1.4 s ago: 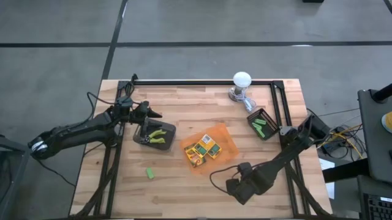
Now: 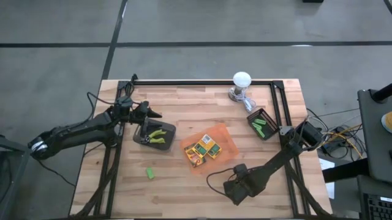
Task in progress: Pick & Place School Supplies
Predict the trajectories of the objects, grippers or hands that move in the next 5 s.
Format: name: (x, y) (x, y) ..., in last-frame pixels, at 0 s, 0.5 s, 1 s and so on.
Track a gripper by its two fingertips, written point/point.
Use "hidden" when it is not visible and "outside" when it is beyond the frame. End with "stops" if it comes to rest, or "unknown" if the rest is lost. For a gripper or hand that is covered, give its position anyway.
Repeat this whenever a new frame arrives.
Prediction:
green eraser: hidden hidden hidden hidden (265, 128) (264, 116) (263, 115) (263, 120) (266, 124) (265, 126) (265, 128)
robot's right gripper: (237, 187)/(243, 185) (239, 186)/(241, 186) (243, 183)/(246, 182) (256, 163)/(259, 162) (265, 135)/(267, 135) (263, 114)/(266, 115) (262, 113)/(265, 113) (261, 120)/(264, 121) (265, 125)/(269, 126) (262, 124)/(266, 126) (258, 124)/(261, 124)

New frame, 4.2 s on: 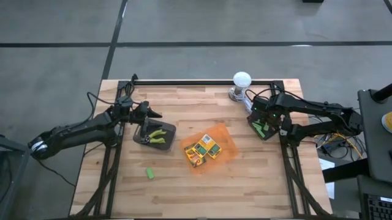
robot's right gripper: (265, 125)/(268, 126) (260, 123)/(265, 124) (258, 126)/(261, 125) (252, 117)/(256, 116) (234, 96)/(240, 93) (226, 100)/(231, 95) (225, 103)/(227, 94) (244, 102)/(244, 92) (241, 103)/(242, 93) (231, 107)/(232, 97) (218, 114)/(219, 105)

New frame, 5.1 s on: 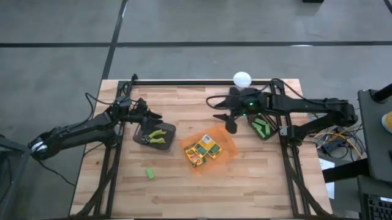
robot's left gripper: (162, 118)/(163, 122) (162, 116)/(164, 118) (156, 102)/(160, 99) (150, 100)/(159, 100) (167, 127)/(175, 133) (149, 133)/(157, 139) (144, 153)/(152, 158) (140, 167)/(149, 170) (142, 177)/(151, 179) (145, 172)/(154, 171) (141, 171)/(150, 170)
robot's right gripper: (215, 116)/(216, 107) (201, 114)/(202, 105) (198, 102)/(199, 92) (199, 100)/(200, 89) (201, 104)/(202, 94) stops

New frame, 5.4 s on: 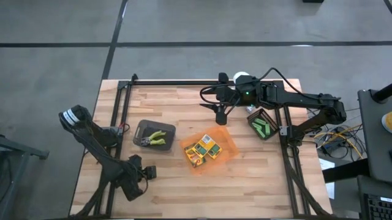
green eraser: hidden hidden hidden hidden hidden hidden (163, 155) (176, 148) (185, 147) (193, 144) (193, 129)
robot's left gripper: (144, 174)/(153, 173) (145, 174)/(154, 172) (144, 177)/(151, 175) (141, 177)/(149, 176) (142, 175)/(147, 174) (146, 173)/(150, 173) (159, 157)/(162, 159) (176, 147)/(178, 151) (184, 146)/(185, 150) (191, 141)/(192, 145) (192, 128)/(193, 132)

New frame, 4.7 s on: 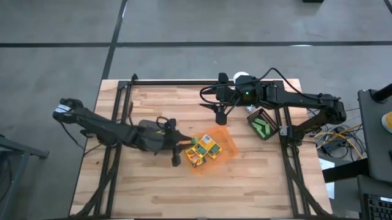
green eraser: (195, 141) (192, 121) (193, 118) (195, 115) (195, 116) (195, 116) (195, 115) (195, 115) (195, 115) (196, 112) hidden
robot's left gripper: (193, 140)/(194, 144) (192, 122)/(193, 126) (194, 115)/(194, 118) (195, 114)/(196, 118) (195, 116)/(195, 119) (194, 115)/(195, 119) (194, 116)/(195, 120) (194, 115)/(195, 118) (194, 111)/(195, 119) (193, 108)/(195, 117) (184, 97)/(188, 106)
robot's right gripper: (201, 104)/(201, 94) (200, 104)/(202, 95) (205, 120)/(202, 110) (201, 119)/(200, 109) (195, 120)/(194, 110) (195, 120)/(194, 111) (195, 117)/(194, 114) (195, 117)/(194, 113) (195, 117)/(194, 114) (195, 116)/(194, 112) (206, 101)/(207, 97)

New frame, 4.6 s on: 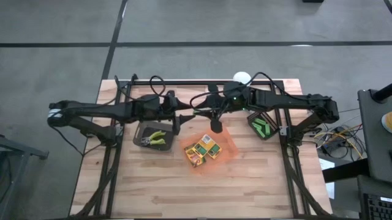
green eraser: (196, 111) hidden hidden (262, 116) (263, 122) (265, 131) stops
robot's left gripper: (193, 107)/(195, 116) (182, 94)/(187, 103) (178, 87)/(184, 95) (177, 88)/(183, 96) (177, 90)/(182, 98) (176, 91)/(181, 99) (176, 90)/(181, 98) (176, 90)/(181, 98) (176, 90)/(181, 98) (179, 88)/(184, 97) (179, 88)/(185, 95)
robot's right gripper: (195, 114)/(195, 110) (213, 97)/(215, 93) (251, 99)/(254, 97) (256, 106)/(260, 106) (261, 118)/(265, 118) (263, 128)/(267, 128) (262, 128)/(266, 128) (260, 128)/(266, 128) (254, 125)/(262, 125) (230, 98)/(236, 95) (216, 121)/(218, 112)

